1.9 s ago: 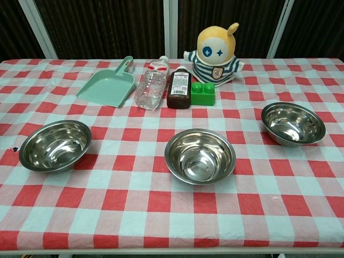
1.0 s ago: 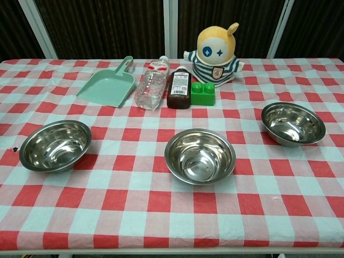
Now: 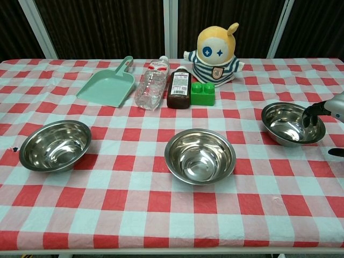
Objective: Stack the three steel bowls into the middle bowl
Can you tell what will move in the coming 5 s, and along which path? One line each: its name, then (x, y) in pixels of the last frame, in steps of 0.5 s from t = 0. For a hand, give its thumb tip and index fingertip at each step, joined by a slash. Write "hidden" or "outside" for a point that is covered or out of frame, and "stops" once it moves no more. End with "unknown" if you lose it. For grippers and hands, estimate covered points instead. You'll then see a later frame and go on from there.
steel bowl: (293, 124) (293, 124) (291, 121) (288, 111) (265, 98) (231, 114) (214, 127) (204, 147) (200, 156) stops
right robot hand: (329, 152)/(305, 126) (311, 146)/(295, 129) (302, 141)/(298, 134) (296, 132)/(295, 124) (277, 122)/(276, 112) (249, 138)/(245, 128) (235, 149)/(231, 142) (243, 155)/(216, 141) outside outside outside

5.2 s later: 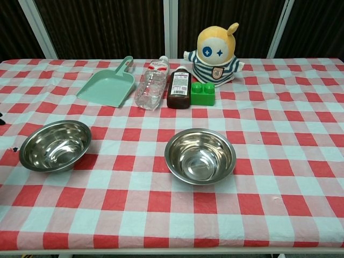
steel bowl: (55, 146) (55, 146) (55, 146) (53, 144) (49, 140) (64, 131) (119, 140) (166, 148) (196, 146) (207, 147) (205, 148)
left robot hand: (0, 159)/(4, 123) (9, 196)/(47, 157) (21, 189)/(55, 160) (33, 174)/(43, 163) (39, 167)/(37, 162) (55, 160)/(51, 155) (94, 165)/(94, 160) (131, 165)/(133, 160) (161, 159)/(163, 154) (172, 154)/(185, 146) (172, 147)/(203, 133)

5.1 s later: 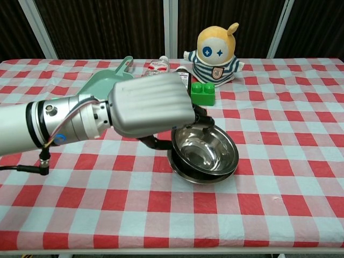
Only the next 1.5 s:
steel bowl: (205, 148) (203, 155) stops
left robot hand: (173, 145)/(206, 131) (126, 92)/(158, 73) (59, 64)/(85, 33) outside

